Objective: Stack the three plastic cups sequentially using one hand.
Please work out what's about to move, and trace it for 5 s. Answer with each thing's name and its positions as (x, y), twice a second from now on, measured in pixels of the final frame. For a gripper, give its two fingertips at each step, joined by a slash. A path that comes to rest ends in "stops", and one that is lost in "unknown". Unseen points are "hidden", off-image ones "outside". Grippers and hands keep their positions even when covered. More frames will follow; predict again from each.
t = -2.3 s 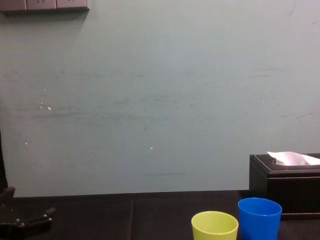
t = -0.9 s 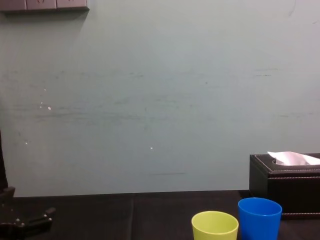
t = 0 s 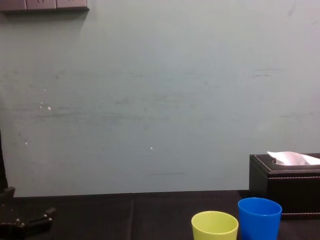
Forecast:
purple plastic cup: hidden (302, 226) (253, 187) (229, 182) (221, 185) (219, 189) (217, 198) (216, 206) (215, 236) stops
right gripper: outside (292, 230)/(313, 211) (239, 188)/(262, 174) (214, 183)/(237, 169) (205, 185)/(228, 171) (203, 190)/(226, 175) (201, 199)/(224, 183) (201, 208)/(223, 191) (198, 211)/(226, 185) (221, 193)/(249, 169) (276, 211)/(306, 191)

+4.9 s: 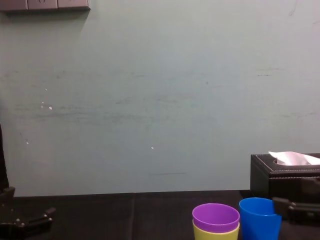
blue plastic cup: (259, 229) (259, 229) (259, 229) (258, 228) (257, 227) (255, 227) (255, 227) (255, 223) (262, 203) (268, 183) (259, 171)
right gripper: (274, 205)/(303, 184) (281, 234)/(314, 217) (271, 239)/(306, 222) (258, 237)/(290, 219) (252, 236)/(281, 218) (247, 235)/(273, 217) (242, 234)/(266, 217) (240, 229)/(263, 213) (248, 206)/(271, 192) (257, 184)/(280, 172) (248, 171)/(270, 160)

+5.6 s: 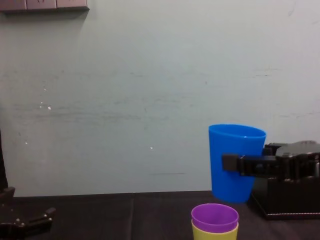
blue plastic cup: (235, 163) (227, 168) (221, 175) (219, 185) (219, 196) (218, 211) (219, 212) (218, 218) (216, 224) (215, 229) (215, 229)
right gripper: (224, 162)/(245, 152) (216, 169)/(236, 157) (210, 175)/(230, 163) (207, 185)/(228, 173) (209, 197)/(229, 184) (207, 215)/(228, 199) (207, 217)/(230, 199) (220, 203)/(248, 189) (233, 190)/(266, 178) (252, 182)/(291, 173) (271, 198)/(313, 187)

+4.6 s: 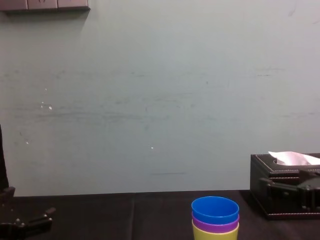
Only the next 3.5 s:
right gripper: (260, 185)/(301, 175) (274, 201)/(316, 190) stops

